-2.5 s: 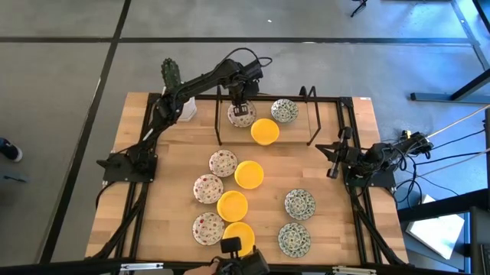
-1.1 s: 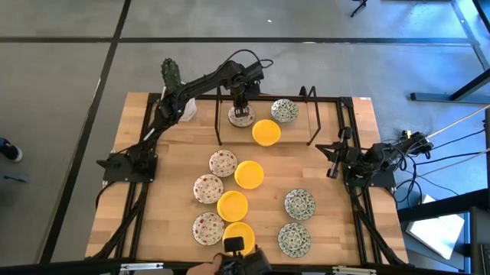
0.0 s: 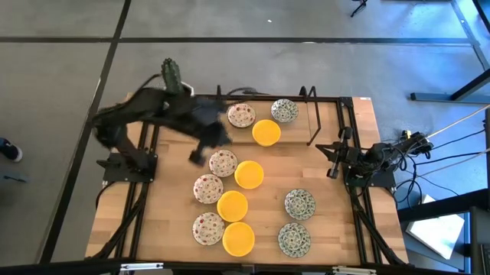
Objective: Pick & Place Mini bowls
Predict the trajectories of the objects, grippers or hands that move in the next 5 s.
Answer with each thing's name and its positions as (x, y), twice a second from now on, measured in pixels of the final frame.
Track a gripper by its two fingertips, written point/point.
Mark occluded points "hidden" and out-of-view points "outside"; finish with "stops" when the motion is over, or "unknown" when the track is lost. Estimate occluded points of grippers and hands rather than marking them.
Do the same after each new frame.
robot's left gripper: (230, 143)/(230, 143) (224, 164)/(220, 173) (235, 160)/(227, 180) (217, 172)/(217, 174) (214, 185)/(214, 185) (197, 161)/(197, 161) (194, 157)/(194, 157) (197, 157)/(197, 157) (198, 147)/(199, 153) (197, 147)/(198, 160) (195, 156)/(195, 170)
robot's right gripper: (316, 146)/(316, 146) (316, 146)/(316, 146) (315, 146)/(316, 146) (315, 146)/(316, 146) (315, 151)/(315, 150) (316, 158)/(316, 158) (318, 165)/(318, 164) (313, 168)/(313, 167) stops

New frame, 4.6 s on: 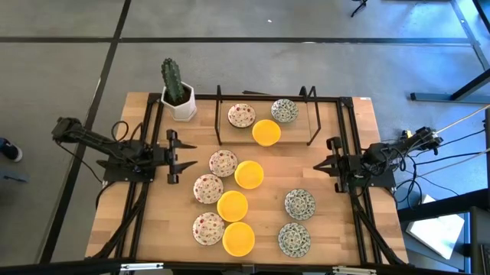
robot's left gripper: (197, 148)/(197, 162) (195, 156)/(194, 170) (194, 158)/(192, 172) (194, 158)/(192, 172) (194, 156)/(193, 169) (194, 155)/(193, 169) (194, 162)/(194, 166) (193, 167)/(193, 168) (192, 168)/(191, 176) (196, 159)/(196, 167) (196, 163)/(196, 163)

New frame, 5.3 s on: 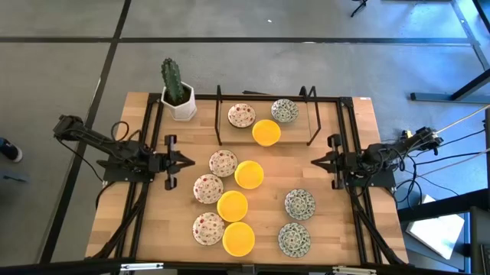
yellow bowl: (249, 175) (249, 175) (249, 175) (249, 175) (249, 175) (249, 175) (249, 174) (251, 173) (256, 166) (259, 146) (262, 134)
robot's left gripper: (194, 163)/(194, 163) (182, 152)/(183, 153) (186, 152)/(186, 153) (188, 154)/(188, 155) stops
robot's right gripper: (311, 163)/(311, 162) (315, 159)/(314, 159) (290, 166)/(290, 162) (272, 183)/(271, 172) (255, 190)/(254, 181) (251, 192)/(249, 183) (253, 187)/(251, 179) (254, 187)/(253, 182) (254, 181)/(254, 181) (255, 162)/(255, 162) (261, 144)/(261, 144)

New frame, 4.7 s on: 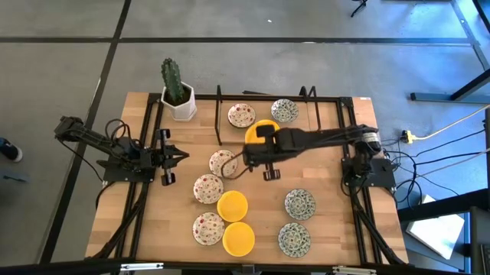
yellow bowl: (260, 138) (263, 131) stops
robot's right gripper: (262, 153)/(262, 152) (264, 141)/(264, 141) (265, 140)/(265, 140) (263, 141)/(263, 141) (263, 141)/(263, 141) (263, 143)/(264, 139) (263, 141)/(264, 135) (256, 137)/(256, 136) (281, 159)/(280, 159) (304, 168)/(304, 167) (310, 170)/(310, 169)

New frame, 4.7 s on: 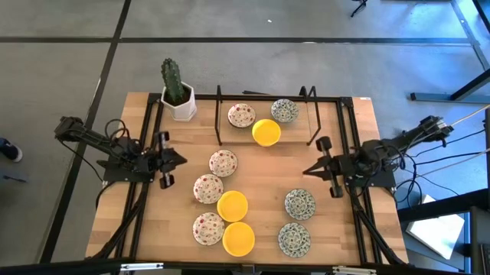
robot's left gripper: (187, 161)/(187, 162) (190, 151)/(190, 151) (194, 152)/(194, 152) (192, 135)/(192, 135) (193, 136)/(194, 138) (190, 133)/(196, 148) (193, 145)/(194, 147) stops
robot's right gripper: (307, 171)/(307, 170) (311, 175)/(311, 174) (312, 177)/(312, 176) (314, 176)/(314, 175) (311, 169)/(311, 166) (310, 175)/(308, 163) (311, 168)/(310, 164) (302, 187)/(302, 186) (301, 195)/(301, 194) (305, 196)/(305, 187) (300, 196)/(300, 185)

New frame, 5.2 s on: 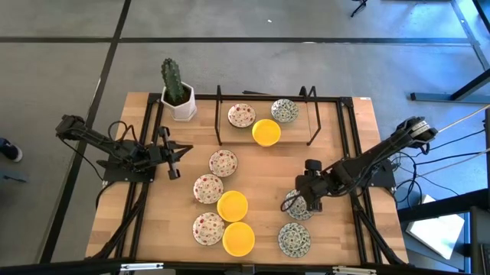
green patterned bowl: (300, 204) (300, 204) (300, 204) (300, 204) (297, 200) (299, 191) (301, 171) (293, 144) (285, 117) (282, 94) (284, 98)
robot's right gripper: (300, 196)/(300, 185) (299, 197)/(299, 185) (299, 198)/(299, 186) (300, 198)/(300, 190) (300, 192)/(300, 190) (294, 178)/(294, 178) (315, 161)/(314, 160) (320, 151)/(320, 150) (301, 110)/(301, 109) (291, 78)/(292, 78) (291, 87)/(292, 86)

